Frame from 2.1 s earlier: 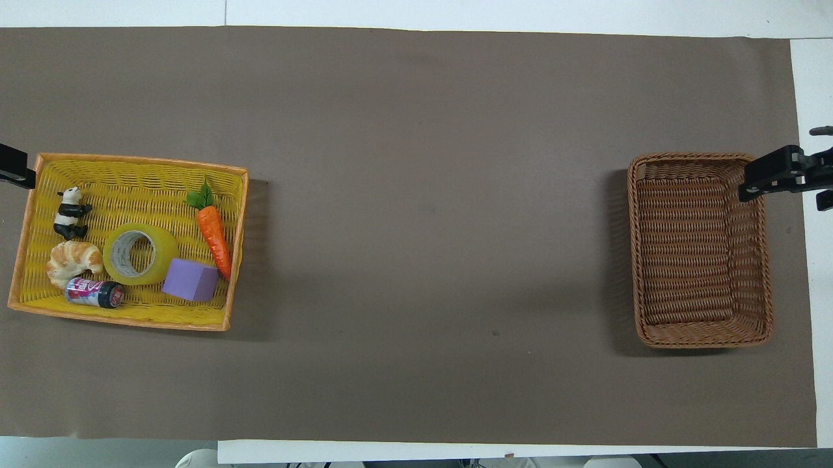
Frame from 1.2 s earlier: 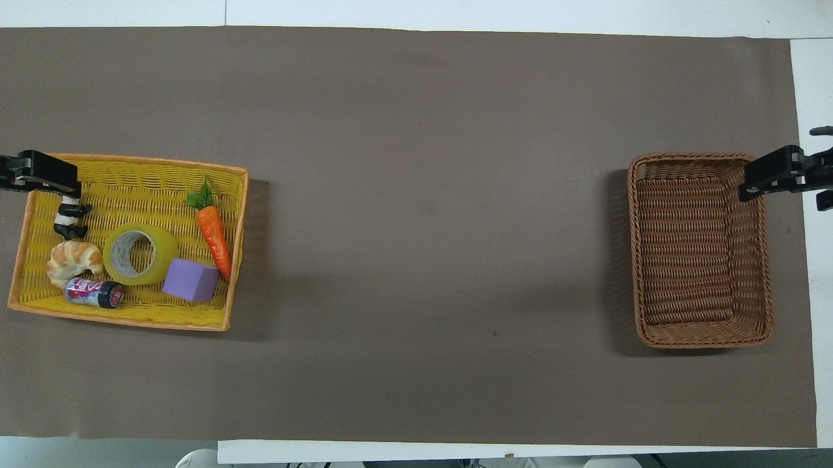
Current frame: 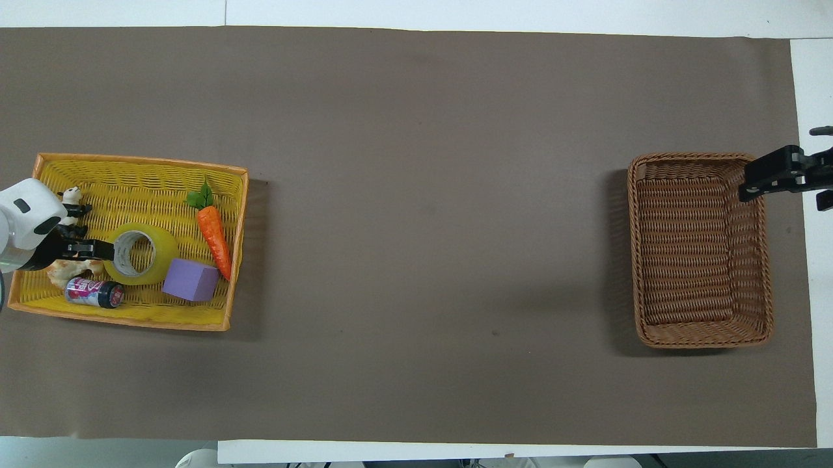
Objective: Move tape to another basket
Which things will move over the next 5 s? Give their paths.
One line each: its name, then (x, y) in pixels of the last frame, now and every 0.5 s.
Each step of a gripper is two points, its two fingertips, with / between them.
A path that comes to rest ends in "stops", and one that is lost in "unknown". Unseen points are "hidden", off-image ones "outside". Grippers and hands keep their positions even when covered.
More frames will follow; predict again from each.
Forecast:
yellow tape roll: (141, 254) (141, 254) (141, 254) (140, 256) (171, 197) (325, 199) (365, 201) stops
robot's left gripper: (110, 252)/(71, 252) (127, 256)/(92, 254) (135, 262)/(114, 261) (125, 255)/(114, 253) (159, 191)/(147, 190) (329, 198)/(318, 198) (350, 199)/(338, 199) (351, 200)/(339, 200) stops
robot's right gripper: (829, 199)/(754, 190) (829, 199)/(754, 190) (829, 199)/(754, 190) (829, 199)/(754, 190) (829, 199)/(754, 190) (829, 199)/(754, 191) (705, 200)/(661, 208) (542, 188)/(514, 182) (441, 194)/(404, 189) (404, 202)/(368, 191) (414, 200)/(380, 187)

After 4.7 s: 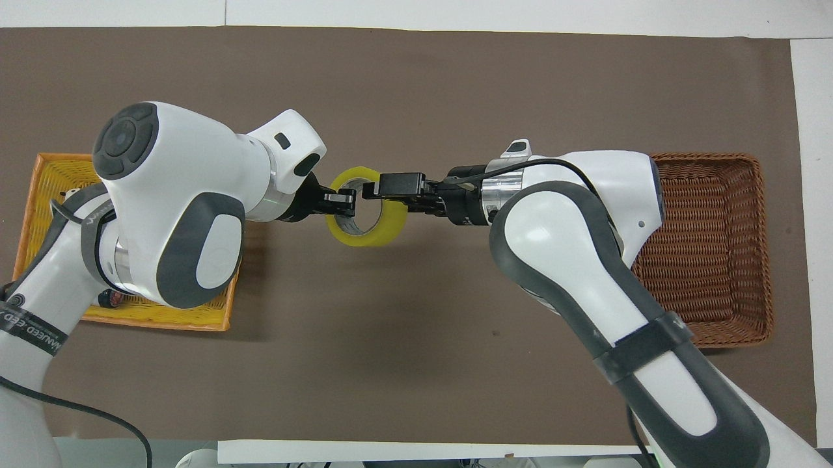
yellow tape roll: (366, 207) (364, 208) (364, 208) (363, 208) (364, 208) (425, 211) (581, 223) (708, 280) (700, 271) (695, 269) (695, 260)
robot's left gripper: (350, 205)/(339, 205) (350, 206)/(338, 206) (349, 206)/(337, 206) (348, 207)/(337, 207) (348, 203)/(326, 202) (221, 163)/(163, 159) outside (13, 168)/outside (25, 169)/outside (13, 174)/outside (14, 173)/outside
robot's right gripper: (406, 201)/(370, 189) (411, 200)/(381, 188) (405, 204)/(375, 194) (394, 208)/(374, 202) (394, 209)/(374, 203) (412, 206)/(393, 200) (611, 216)/(605, 214) (734, 269)/(734, 274) (715, 258)/(714, 262) (713, 255)/(712, 260) (726, 238)/(720, 252)

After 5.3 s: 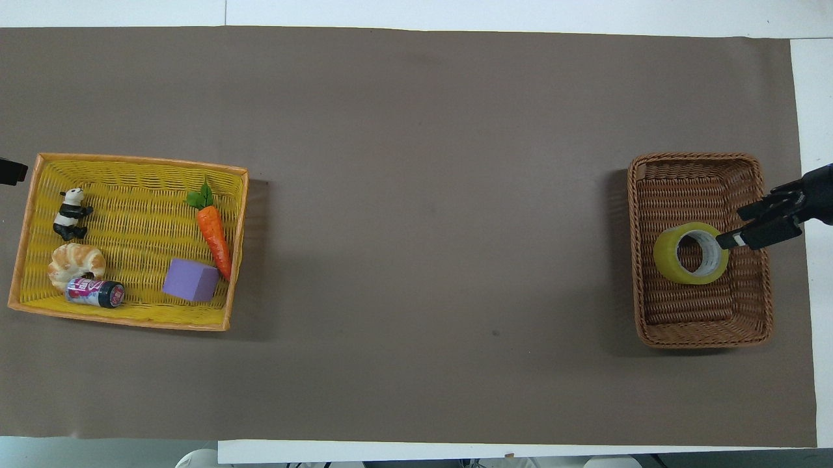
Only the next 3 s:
robot's left gripper: (16, 171)/outside (58, 181)/outside (30, 182)/outside (18, 180)/outside (24, 186)/outside (28, 184)/outside unknown
robot's right gripper: (747, 211)/(726, 237) (771, 200)/(718, 220) outside/(779, 201) outside/(768, 208) outside/(767, 207) outside/(777, 211) unknown

